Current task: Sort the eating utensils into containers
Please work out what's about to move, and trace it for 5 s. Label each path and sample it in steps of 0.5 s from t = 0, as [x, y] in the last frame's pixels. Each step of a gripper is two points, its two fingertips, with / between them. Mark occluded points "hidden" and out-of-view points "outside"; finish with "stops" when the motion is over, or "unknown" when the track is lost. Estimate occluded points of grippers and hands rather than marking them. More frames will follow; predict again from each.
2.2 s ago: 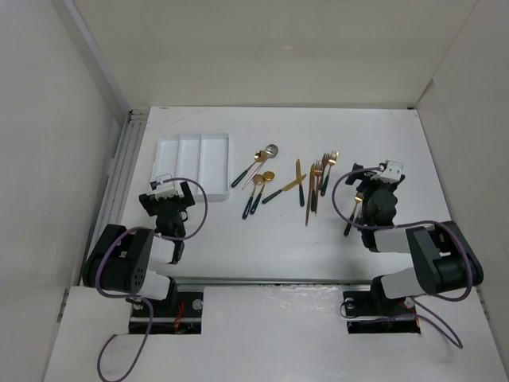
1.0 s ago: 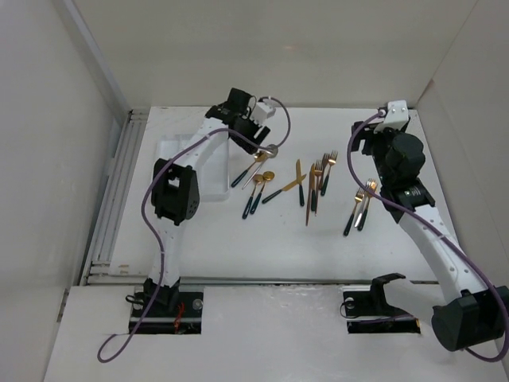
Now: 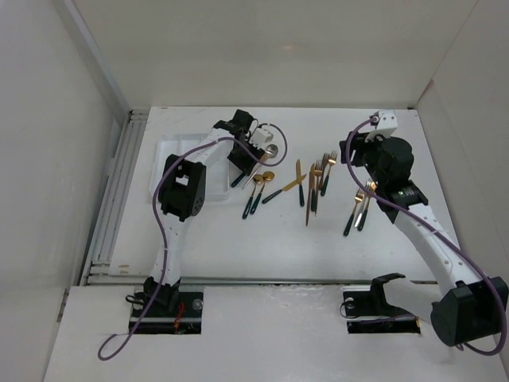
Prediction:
gold spoon with dark green handle: [248, 169] [250, 165] [253, 160] [186, 114] [175, 146] [170, 162] stops
robot's left gripper: [242, 168]/[250, 175] [245, 171]/[247, 173] [251, 162]/[253, 164] [185, 120]/[188, 120] [167, 151]/[170, 151] [165, 168]/[173, 168] [156, 127]/[175, 128] [264, 149]/[278, 159] [259, 159]/[270, 167] [255, 163]/[260, 166] [258, 164]/[260, 164]
robot's right gripper: [341, 141]/[359, 139] [343, 140]/[362, 138] [346, 140]/[357, 140] [323, 143]/[332, 142] [305, 149]/[314, 148] [304, 149]/[315, 147] [307, 144]/[321, 142] [317, 152]/[333, 149] [324, 162]/[339, 160] stops

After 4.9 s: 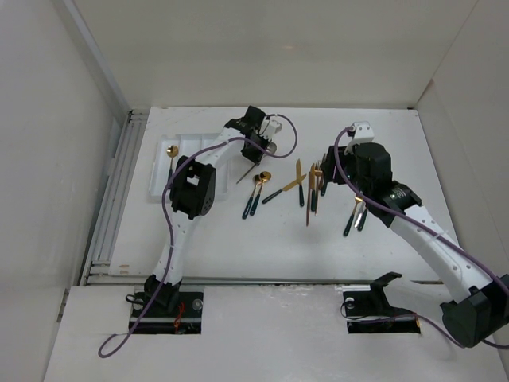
silver spoon: [258, 161] [250, 151] [217, 115] [168, 154] [164, 162] [169, 166] stops
gold spoon with dark green handle: [259, 193] [259, 193] [259, 193] [259, 193] [259, 193] [259, 193] [259, 193] [259, 193] [260, 193] [265, 191] [264, 171]
gold spoon with dark green handle: [252, 196] [252, 196] [252, 196] [252, 196] [252, 196] [252, 196] [252, 196] [252, 196] [252, 196] [247, 196] [239, 194]
robot's left gripper: [258, 164]/[259, 165] [258, 158]/[259, 159] [215, 118]/[217, 119] [170, 153]/[172, 154] [164, 160]/[167, 160] [159, 158]/[172, 159] [215, 136]/[232, 144] [255, 193]/[261, 198] [257, 200]/[263, 205] [261, 199]/[263, 201] [266, 190]/[268, 192]
robot's right gripper: [322, 164]/[338, 162] [323, 161]/[337, 160] [308, 163]/[320, 161] [293, 159]/[304, 157] [290, 158]/[302, 156] [287, 156]/[302, 154] [296, 160]/[311, 159] [312, 176]/[326, 177] [324, 180]/[338, 182] [328, 182]/[343, 184] [330, 181]/[344, 183]

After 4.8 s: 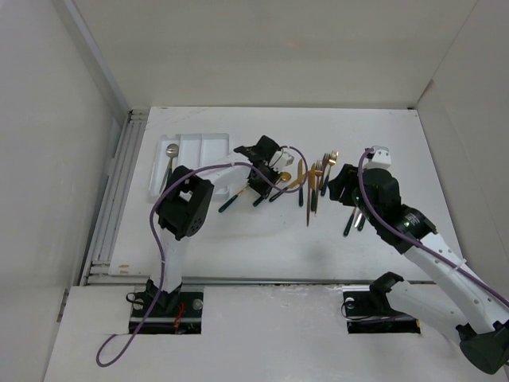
gold spoon with dark green handle: [271, 189] [243, 148] [168, 155] [164, 169] [161, 170] stops
gold spoon with dark green handle: [239, 194] [239, 194] [239, 194] [239, 194] [239, 194] [239, 194] [240, 195] [241, 202] [242, 206] [234, 201] [185, 163]
robot's left gripper: [264, 195]/[267, 197] [232, 146]/[235, 147] [165, 165]/[168, 166] [157, 173]/[170, 175] [179, 148]/[194, 153] [234, 185]/[244, 195] [237, 190]/[245, 198] [242, 204]/[245, 207] [238, 209]/[242, 213] [239, 201]/[241, 203] [177, 144]/[180, 144]
robot's right gripper: [330, 182]/[344, 184] [318, 179]/[333, 180] [296, 180]/[310, 180] [296, 177]/[309, 176] [298, 174]/[311, 174] [306, 183]/[320, 183] [308, 184]/[322, 185] [308, 185]/[321, 185] [311, 185]/[324, 186] [311, 186]/[325, 186] [302, 184]/[316, 184]

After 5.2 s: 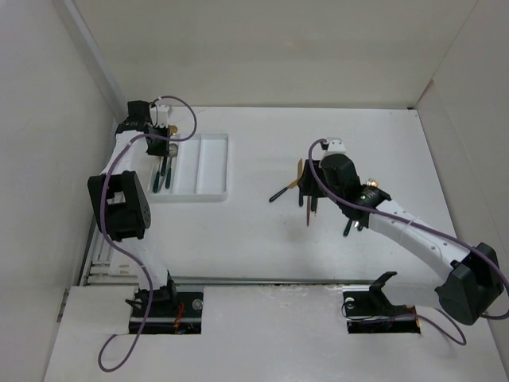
gold spoon with dark green handle: [168, 150] [166, 163] [166, 170] [166, 170] [166, 170] [166, 170] [166, 170] [166, 170] [166, 170] [166, 170] hidden
gold knife with dark green handle: [290, 186] [290, 186] [290, 186] [290, 186] [290, 186] [286, 182] [277, 166] [229, 142] [185, 142] [187, 166] [190, 169]
robot's left gripper: [167, 154]/[170, 154] [160, 167]/[171, 168] [154, 139]/[176, 142] [250, 145]/[265, 158] [275, 187]/[285, 200] [280, 189]/[281, 190] [252, 171]/[254, 173] [230, 145]/[233, 146] [190, 167]/[193, 167] [184, 175]/[187, 175] [174, 144]/[189, 144]
robot's right gripper: [298, 181]/[312, 181] [295, 180]/[312, 179] [322, 173]/[339, 178] [361, 193]/[368, 197] [361, 192]/[369, 197] [362, 190]/[370, 195] [364, 190]/[372, 195] [362, 190]/[370, 195] [358, 190]/[365, 195] stops

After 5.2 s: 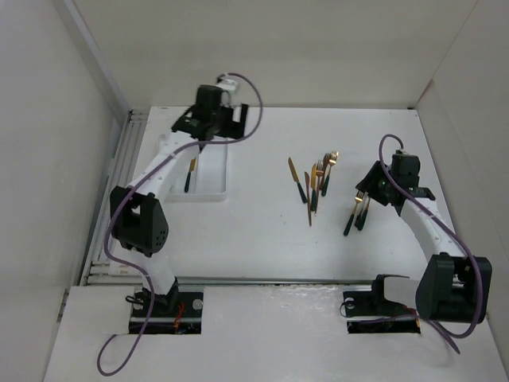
gold knife with dark green handle: [297, 180] [297, 180] [297, 180] [295, 178] [293, 177] [268, 166] [219, 163] [187, 163] [184, 169] stops
robot's left gripper: [218, 124]/[244, 131] [277, 177]/[300, 186] [284, 183]/[309, 192] [288, 183]/[300, 190] [289, 187]/[291, 188] [262, 167]/[265, 168] [193, 147]/[196, 148] [186, 172]/[189, 172] [170, 170]/[195, 172] [155, 123]/[185, 122] [116, 72]/[154, 65]
robot's right gripper: [357, 186]/[368, 193] [361, 192]/[373, 198] [363, 194]/[373, 201] [364, 195]/[375, 202] [364, 197]/[375, 203] [363, 193]/[373, 198] [331, 185]/[340, 189] [322, 182]/[330, 186] [325, 173]/[331, 176] [328, 179]/[332, 180] [332, 176]/[334, 177]

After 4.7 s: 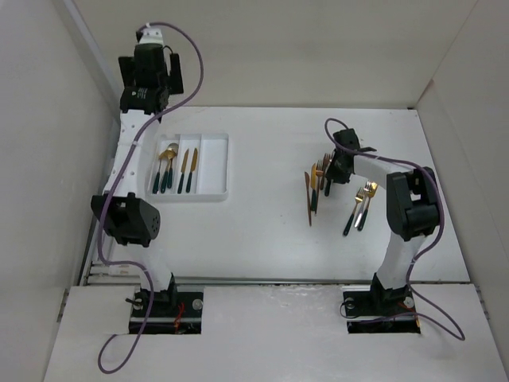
gold fork with dark green handle: [331, 174] [332, 173] [333, 181] [310, 159] [292, 144] [287, 146] [284, 145] [228, 143] [215, 158] [218, 166] [218, 166]
robot's left gripper: [136, 85]/[170, 82] [126, 89]/[162, 85] [147, 99]/[181, 99] [255, 135]/[275, 149] [277, 155]/[291, 168] [278, 156]/[285, 161] [276, 160]/[279, 161] [226, 157]/[229, 157] [215, 173]/[218, 173] [208, 173]/[219, 171] [200, 155]/[215, 155]
robot's right gripper: [330, 178]/[334, 180] [330, 176]/[332, 177] [334, 184]/[334, 184] [320, 146]/[320, 146] [290, 147]/[290, 147] [283, 149]/[283, 149] [281, 149]/[281, 149] [272, 146]/[282, 152] [275, 148]/[285, 153] [324, 165]/[328, 168] [326, 180]/[330, 182]

